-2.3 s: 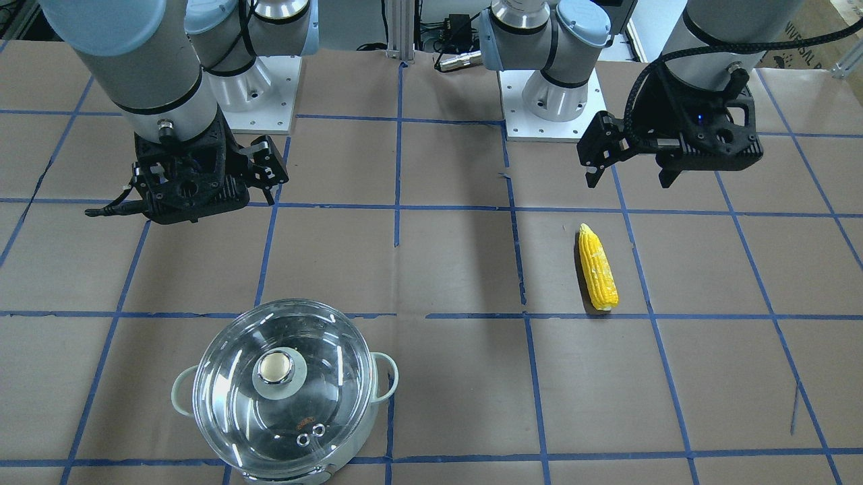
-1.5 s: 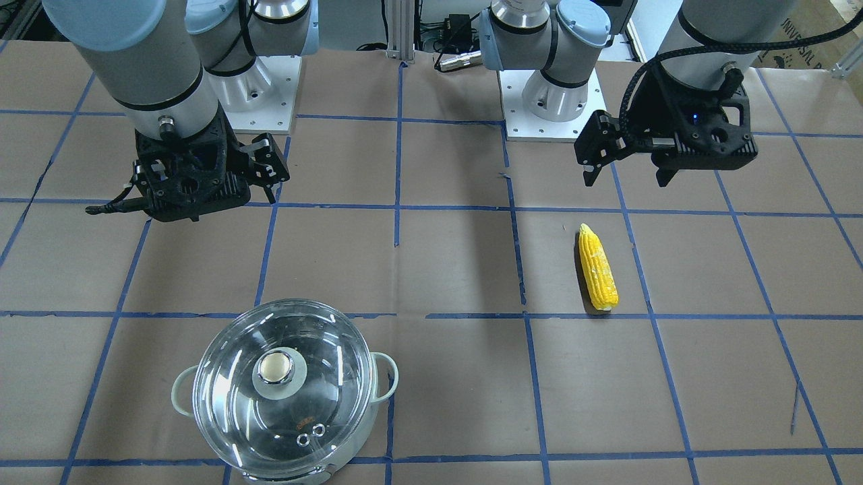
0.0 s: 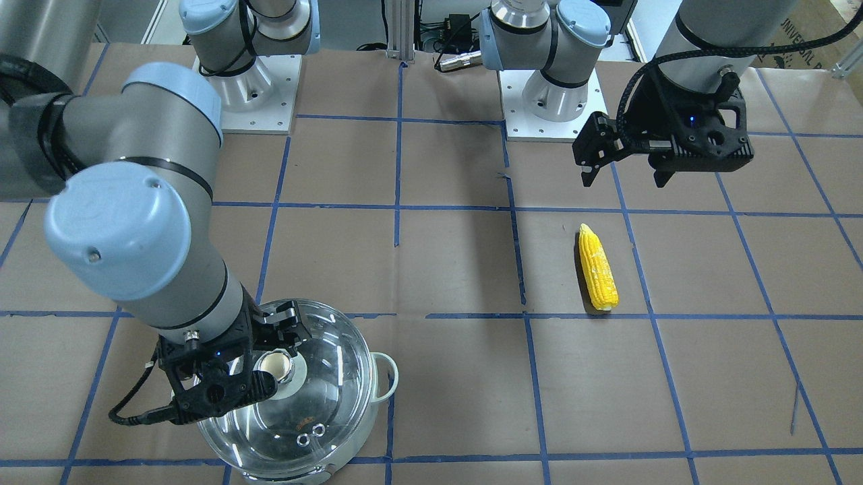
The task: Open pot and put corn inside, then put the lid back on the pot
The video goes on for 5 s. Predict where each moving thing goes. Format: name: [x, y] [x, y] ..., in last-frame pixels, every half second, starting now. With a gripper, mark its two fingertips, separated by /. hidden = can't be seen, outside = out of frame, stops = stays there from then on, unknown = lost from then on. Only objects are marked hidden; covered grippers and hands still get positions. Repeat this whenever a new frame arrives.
glass pot lid: [285, 388] [285, 388] [282, 381] [262, 323] [242, 264] [237, 241] [239, 235] stops
robot's left gripper: [654, 182]/[588, 182] [654, 183]/[588, 182] [654, 183]/[588, 182] [654, 183]/[587, 183] [653, 183]/[587, 182] [638, 187]/[573, 186] [619, 217]/[560, 214] [629, 257]/[579, 252] [619, 277]/[575, 271] [611, 287]/[578, 282] [602, 291]/[582, 289]
robot's right gripper: [294, 349]/[227, 370] [303, 364]/[251, 380] [305, 360]/[262, 375] [291, 342]/[255, 353] [256, 237]/[213, 248] [260, 198]/[217, 208] stops

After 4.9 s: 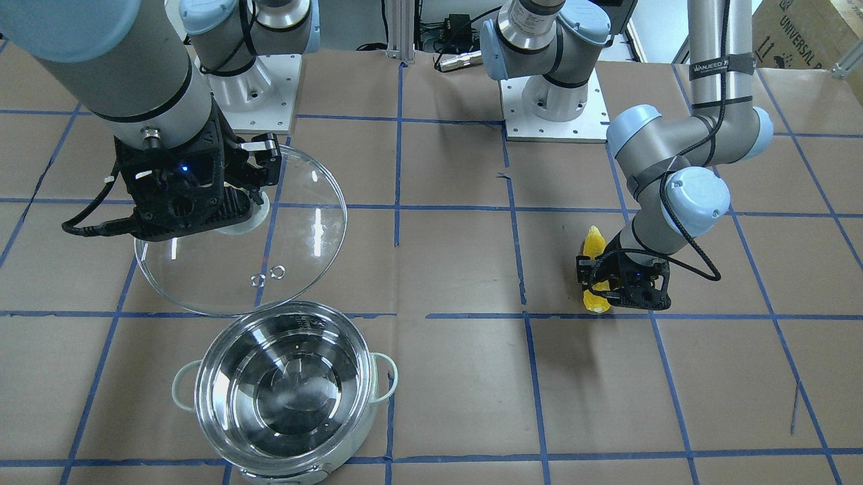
glass pot lid: [240, 230] [238, 227] [242, 210] [240, 208] [242, 207] [241, 208] [244, 254] [258, 324] [274, 366] [284, 387] [283, 389]
yellow corn cob: [595, 269] [561, 291] [467, 327] [373, 364] [307, 388] [281, 393] [276, 393] stops
robot's left gripper: [604, 288]/[585, 286] [580, 309]/[557, 307] [481, 347]/[463, 346] [376, 388]/[357, 388] [321, 413]/[296, 413] [356, 414]/[286, 412] [479, 394]/[407, 390] [624, 313]/[551, 312] [652, 198]/[582, 198] [643, 194]/[577, 195] [641, 186]/[574, 187]
robot's right gripper: [258, 198]/[217, 208] [253, 199]/[212, 208] [258, 181]/[219, 190] [255, 181]/[218, 190] [259, 175]/[221, 183] [257, 179]/[220, 187] [239, 215]/[201, 224] [259, 296]/[221, 307] [300, 343]/[264, 356] [303, 364]/[267, 378] [300, 367]/[265, 380]

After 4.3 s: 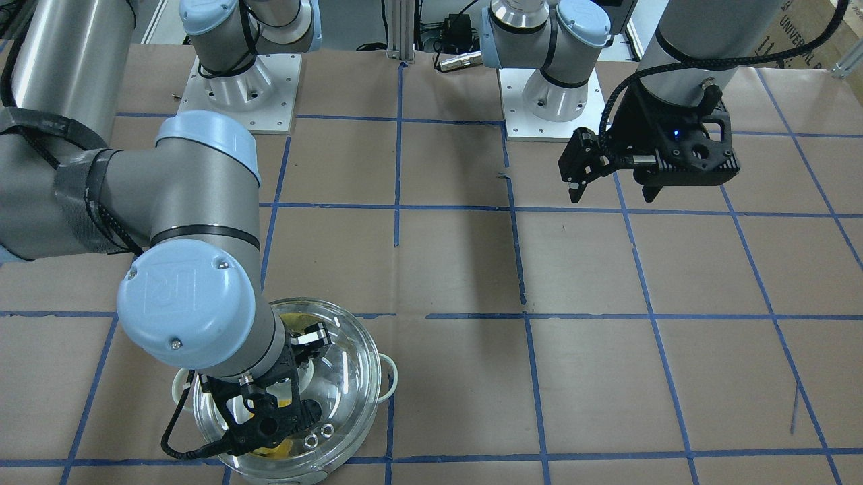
robot's right gripper: [303, 359]/[267, 373] [301, 367]/[266, 380] [298, 366]/[263, 379] [295, 365]/[260, 378] [294, 363]/[259, 376] [295, 364]/[260, 377] [301, 362]/[253, 379] [297, 359]/[258, 373] [295, 355]/[261, 367] [306, 354]/[254, 372] [280, 298]/[224, 314]

